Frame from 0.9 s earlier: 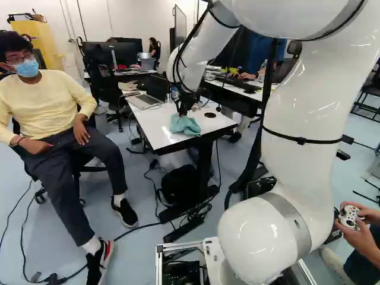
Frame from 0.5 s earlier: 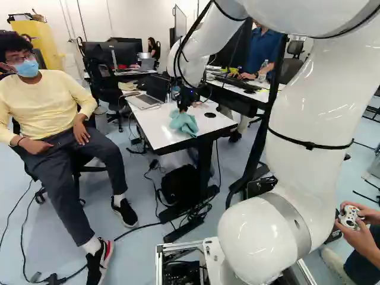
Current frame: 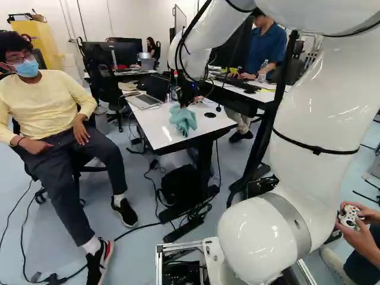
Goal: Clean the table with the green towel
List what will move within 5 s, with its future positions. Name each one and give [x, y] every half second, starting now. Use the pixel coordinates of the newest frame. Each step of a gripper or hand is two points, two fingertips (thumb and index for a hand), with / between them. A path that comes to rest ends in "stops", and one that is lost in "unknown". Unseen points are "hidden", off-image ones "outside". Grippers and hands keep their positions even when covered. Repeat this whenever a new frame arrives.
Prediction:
green towel: [183, 119] [184, 113] [184, 108] [184, 105] [186, 104] [192, 103] [200, 103] [209, 102] [214, 100] [217, 99] [217, 98]
operator's right hand: [357, 213]/[341, 205] [357, 213]/[341, 205] [356, 213]/[341, 205] [356, 213]/[342, 205] [356, 213]/[343, 205] [356, 213]/[343, 204] [356, 213]/[343, 204] [356, 213]/[342, 204] [356, 213]/[341, 205] [356, 213]/[340, 206] [352, 207]/[339, 207]
robot's right gripper: [181, 108]/[182, 108] [182, 104]/[183, 103] [182, 98]/[184, 98] [182, 93]/[184, 93] [183, 93]/[184, 93] [191, 93]/[192, 93] [200, 93]/[201, 93] [208, 92]/[210, 92] [215, 90]/[216, 90] stops

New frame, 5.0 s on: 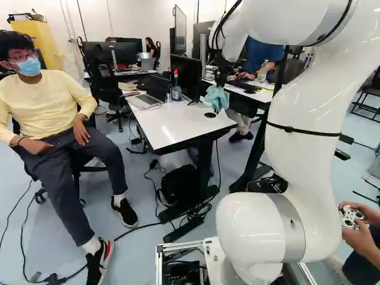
green towel: [217, 98] [217, 106] [215, 111] [214, 117] [214, 118] [214, 118] [214, 118] [214, 118] [214, 118] [214, 118] hidden
operator's left hand: [356, 220]/[340, 225] [356, 220]/[340, 225] [357, 220]/[341, 224] [358, 220]/[341, 224] [358, 220]/[341, 223] [360, 220]/[342, 224] [362, 226]/[347, 224] [378, 237]/[368, 233] [369, 227]/[360, 227] [356, 218]/[350, 223] [355, 216]/[347, 222]
operator's right hand: [352, 207]/[339, 207] [353, 206]/[339, 207] [352, 206]/[339, 206] [351, 207]/[339, 206] [351, 207]/[339, 206] [354, 210]/[340, 208] [366, 216]/[350, 214] [379, 221]/[370, 221] [374, 215]/[368, 212] [368, 210]/[366, 205] outside
robot's right gripper: [217, 88]/[218, 88] [216, 88]/[220, 89] [208, 86]/[229, 87] [208, 86]/[229, 87] [207, 86]/[229, 87] [206, 88]/[228, 89] [204, 92]/[226, 92] [201, 98]/[224, 98] [199, 106]/[221, 106] [197, 115]/[221, 115] [196, 122]/[221, 122]

